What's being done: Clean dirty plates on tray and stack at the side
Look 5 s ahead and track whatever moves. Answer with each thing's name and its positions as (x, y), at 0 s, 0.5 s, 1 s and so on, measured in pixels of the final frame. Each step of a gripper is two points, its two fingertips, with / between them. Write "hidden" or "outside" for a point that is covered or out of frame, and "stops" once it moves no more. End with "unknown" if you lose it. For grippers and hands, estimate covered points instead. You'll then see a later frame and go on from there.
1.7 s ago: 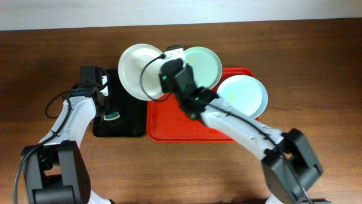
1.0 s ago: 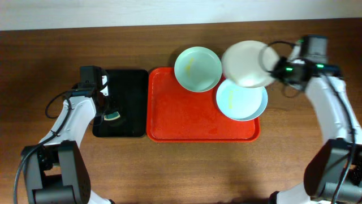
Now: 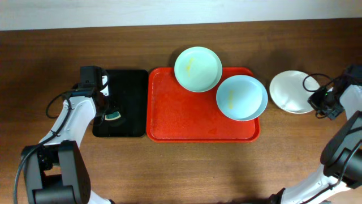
white plate: (295, 92) (289, 91) (284, 91) (281, 91) stops
light blue plate: (242, 97) (239, 98) (237, 99) (235, 100) (235, 101) (232, 106) (214, 109) (196, 112) (182, 115) stops
robot's right gripper: (316, 109)/(316, 109) (301, 102)/(306, 105) (295, 92)/(309, 99) (263, 103)/(272, 104) (258, 106)/(264, 107) (258, 112)/(258, 112) (231, 120)/(231, 120) (200, 115)/(219, 120) (209, 90)/(229, 92) (212, 72)/(232, 75) (222, 48)/(234, 49)

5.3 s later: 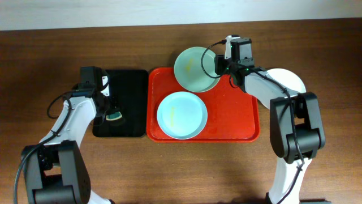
light blue plate: (182, 115) (182, 115) (182, 115) (182, 115) (182, 115) (182, 115) (182, 115) (182, 115) (184, 114) (186, 112) (188, 110)
light green plate: (198, 69) (202, 66) (227, 70) stops
green and yellow sponge: (114, 112) (114, 112) (114, 112) (114, 112) (114, 112) (117, 112) (121, 113) (125, 114) stops
robot's left gripper: (112, 108)/(112, 108) (112, 108)/(113, 107) (112, 108)/(113, 107) (112, 107)/(113, 107) (112, 107)/(112, 107) (119, 105)/(119, 105) (127, 108)/(127, 108) stops
robot's right gripper: (216, 58)/(228, 59) (226, 63)/(226, 63) (253, 67)/(253, 67) (253, 70)/(265, 69) (223, 107)/(230, 107) (217, 114)/(226, 114) (215, 114)/(225, 115) (207, 118)/(217, 119) (207, 116)/(211, 116) (210, 115)/(210, 115) (216, 111)/(217, 111)

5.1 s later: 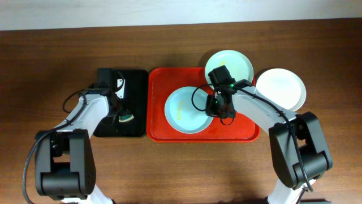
green and yellow sponge: (125, 114) (125, 113) (125, 113) (125, 113) (125, 113) (125, 113) (125, 113) (125, 113) (119, 96) (111, 91) (112, 91)
robot's left gripper: (125, 109)/(125, 109) (125, 108)/(125, 108) (125, 109)/(125, 109) (125, 109)/(125, 109) (125, 109)/(125, 109) (125, 109)/(125, 109) (125, 109)/(125, 109) (125, 109)/(125, 109) (118, 96)/(118, 96) (110, 90)/(110, 90) (111, 91)/(111, 91)
robot's right gripper: (215, 111)/(218, 112) (212, 105)/(221, 105) (213, 102)/(225, 102) (216, 105)/(221, 105) (216, 108)/(219, 108) (214, 109)/(219, 109) (215, 109)/(215, 109) (214, 110)/(214, 110) (213, 111)/(214, 111) (209, 111)/(221, 111) (213, 110)/(218, 110)

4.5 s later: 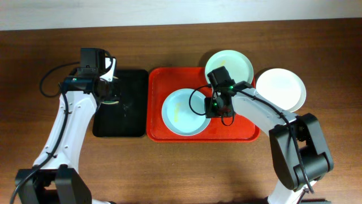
light blue plate: (187, 112) (187, 113) (186, 113) (182, 112) stops
green and yellow sponge: (111, 91) (112, 91) (113, 90) (128, 86) (157, 95) (167, 98) (166, 106) (167, 111) (171, 110) (179, 113) (169, 99)
robot's left gripper: (110, 90)/(110, 90) (111, 91)/(111, 91) (111, 90)/(111, 90) (125, 86)/(125, 86) (158, 95)/(158, 95) (168, 97)/(168, 97) (166, 103)/(166, 103) (168, 110)/(168, 110) (172, 109)/(172, 109) (181, 112)/(181, 112) (170, 97)/(170, 97)
robot's right gripper: (209, 111)/(221, 111) (213, 110)/(218, 110) (213, 111)/(213, 111) (209, 111)/(209, 111) stops

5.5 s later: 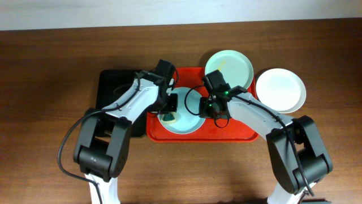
green and yellow sponge: (169, 113) (171, 116) (177, 117) (164, 104) (173, 105) (182, 107) (180, 108) (167, 108) (169, 116) (168, 112) (124, 100)
robot's left gripper: (170, 111)/(170, 111) (172, 116)/(172, 116) (179, 115)/(179, 115) (166, 101)/(166, 101) (172, 104)/(172, 104) (193, 108)/(193, 108) (175, 105)/(175, 105) (168, 106)/(168, 106) (171, 116)/(171, 116) (172, 113)/(172, 113) (123, 97)/(123, 97)

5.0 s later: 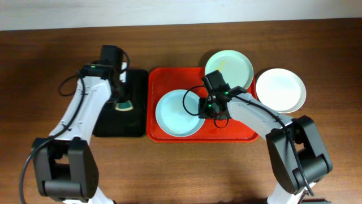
light blue plate: (180, 113) (181, 113) (181, 111) (170, 100) (159, 87) (147, 78) (140, 66) (136, 62) (131, 58) (126, 54) (129, 55)
green and yellow sponge: (124, 100) (116, 106) (114, 111) stops
robot's left gripper: (123, 97)/(123, 97) (116, 102)/(116, 102) (112, 107)/(112, 107) stops
robot's right gripper: (202, 110)/(213, 112) (205, 113)/(215, 114) (210, 112)/(210, 112) (196, 100)/(197, 100) (186, 85)/(186, 85) (172, 75)/(172, 75) (167, 61)/(167, 61) (164, 55)/(164, 55) (143, 47)/(143, 47) (142, 43)/(142, 43) (152, 48)/(152, 48)

